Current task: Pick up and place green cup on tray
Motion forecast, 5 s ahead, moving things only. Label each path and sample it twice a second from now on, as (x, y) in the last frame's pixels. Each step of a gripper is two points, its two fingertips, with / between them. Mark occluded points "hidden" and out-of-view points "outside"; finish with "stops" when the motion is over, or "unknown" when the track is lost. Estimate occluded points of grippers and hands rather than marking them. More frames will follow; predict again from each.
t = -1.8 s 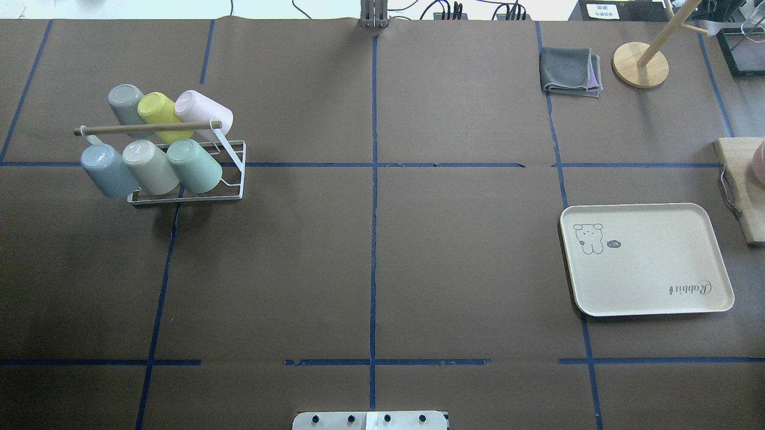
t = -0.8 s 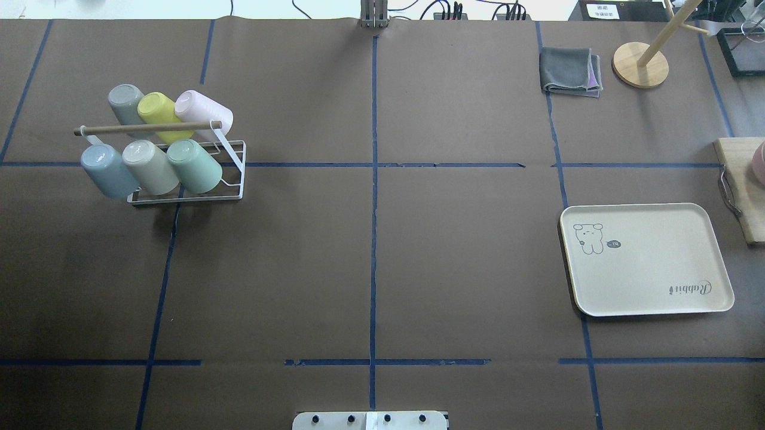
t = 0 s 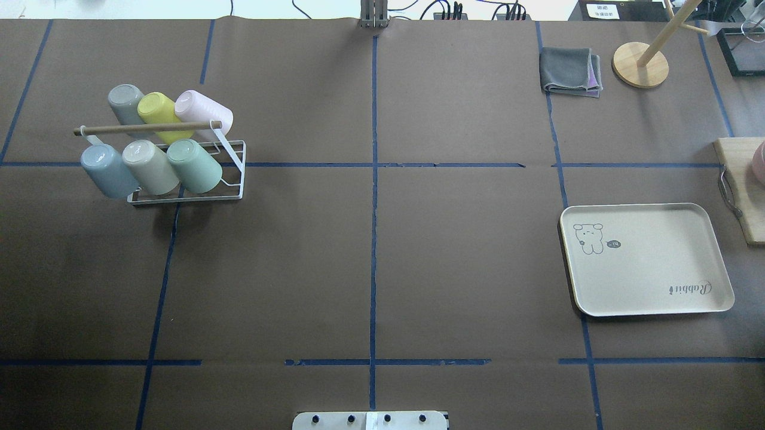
cream rabbit tray: (646, 259) (646, 259) (646, 259) (646, 259) (646, 259) (646, 259) (646, 254) (636, 245) (617, 221) (548, 188) (489, 204)
robot's right gripper: outside (760, 214)/outside (722, 243)/(764, 247) (704, 254)/(745, 257) (702, 259)/(742, 262) (709, 262)/(735, 264) (718, 263)/(721, 263) (713, 254)/(716, 254) (702, 228)/(704, 229) (624, 199)/(626, 200) (523, 213)/(525, 214)

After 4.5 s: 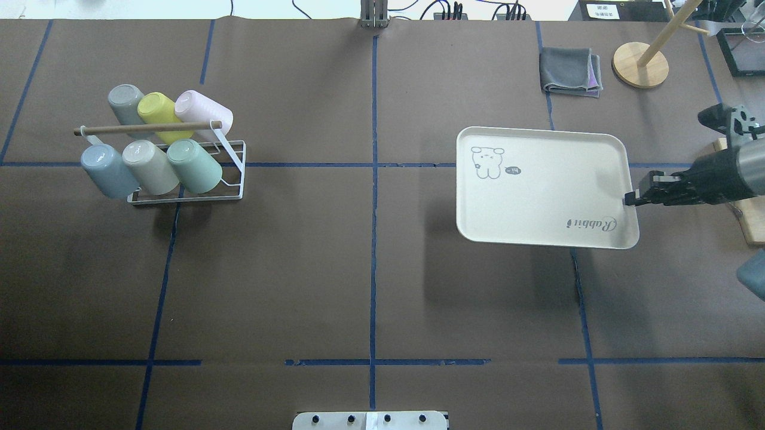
cream rabbit tray: (546, 188) (487, 204) (428, 221) (379, 235) (373, 243) (373, 249) stops
robot's left gripper: outside outside outside outside outside outside outside outside outside outside (47, 65)/(34, 129)
robot's right gripper: (621, 199)/(623, 200) (521, 214)/(524, 214) (478, 230)/(480, 230) (458, 246)/(461, 246) (451, 252)/(453, 253) (442, 247)/(462, 250) (462, 206)/(504, 217) (517, 161)/(564, 175) (575, 142)/(626, 149) (641, 141)/(693, 142) (694, 150)/(746, 148)

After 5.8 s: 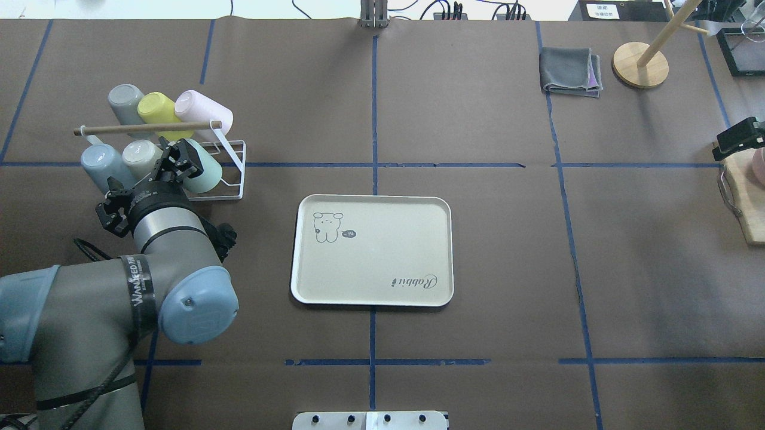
green cup: (194, 166) (194, 166) (194, 166) (194, 166) (192, 165) (191, 163) (190, 162) (188, 161) (187, 157) (185, 153) (185, 151)
robot's left gripper: (164, 142)/(117, 178) (204, 162)/(155, 190) (212, 169)/(165, 193) (219, 166)/(174, 188) (211, 154)/(168, 177) (206, 147)/(164, 170) (207, 149)/(168, 171) (203, 149)/(171, 166) (201, 146)/(172, 162) (201, 142)/(172, 158) (202, 139)/(172, 156)

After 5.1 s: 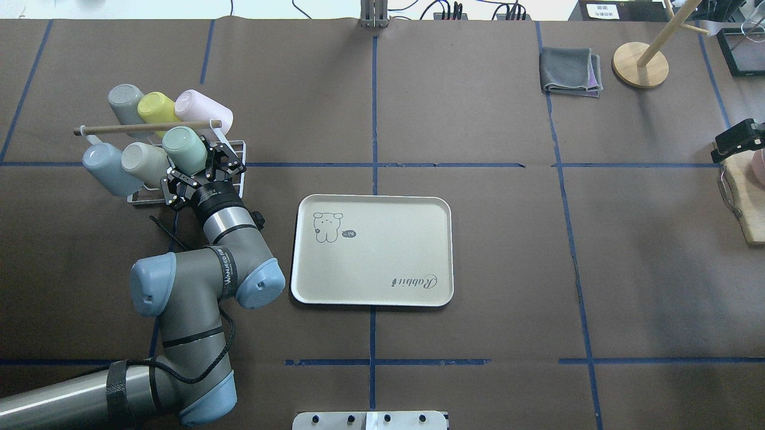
green cup: (185, 150) (184, 146) (182, 142) (177, 136) (165, 129) (147, 118) (124, 104) (148, 109) (215, 133) (283, 157) (326, 178)
robot's left gripper: (202, 139)/(172, 156) (201, 135)/(172, 152) (199, 130)/(169, 147) (198, 124)/(168, 142) (182, 118)/(149, 136) (172, 95)/(137, 115) (148, 71)/(120, 101) (151, 98)/(147, 141) (199, 124)/(217, 166) (271, 143)/(295, 179) (329, 160)/(355, 191)

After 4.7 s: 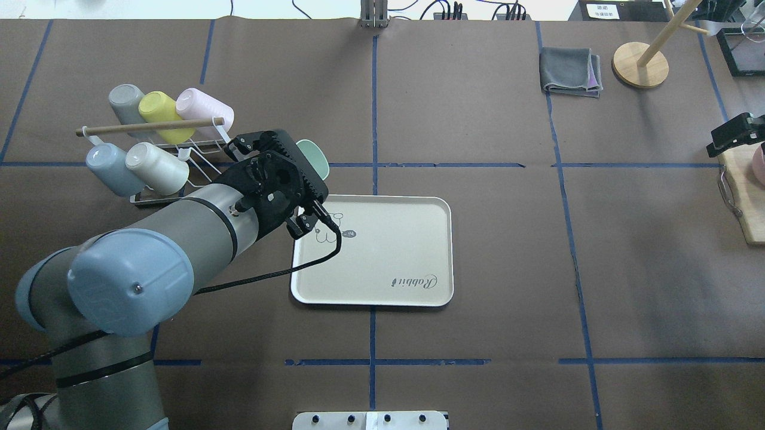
green cup: (304, 165) (336, 183) (362, 198) (371, 205) (372, 215) (375, 218) (378, 217) (378, 217) (377, 217) (373, 222) (363, 237)
robot's left gripper: (292, 148)/(317, 182) (338, 164)/(364, 194) (356, 182)/(381, 208) (368, 191)/(393, 213) (370, 205)/(393, 225) (371, 207)/(395, 227) (375, 206)/(399, 226) (374, 206)/(398, 226) (373, 206)/(399, 227) (372, 206)/(399, 228) (367, 204)/(401, 232)

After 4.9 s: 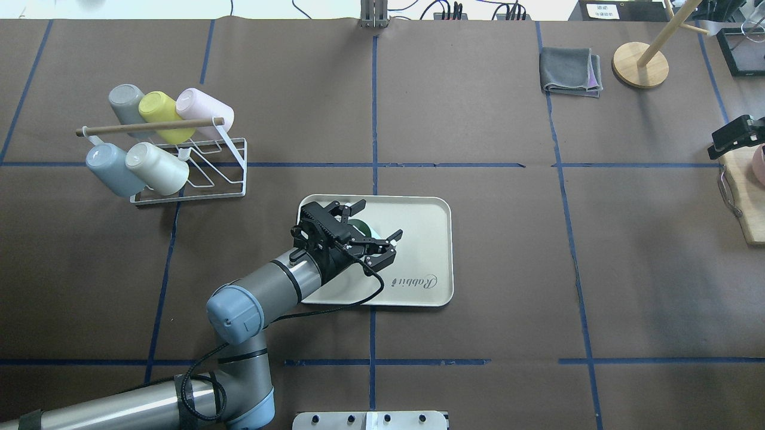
robot's left gripper: (367, 204)/(401, 232) (368, 204)/(401, 232) (376, 194)/(412, 223) (377, 159)/(418, 191) (319, 105)/(364, 137) (148, 52)/(195, 76) outside/(14, 82) outside outside outside outside
robot's right gripper: (712, 154)/(763, 152) (712, 154)/(763, 152) (712, 154)/(762, 151) (711, 152)/(761, 150) (708, 147)/(758, 145) (707, 143)/(757, 140) (715, 137)/outside (728, 133)/outside outside outside outside

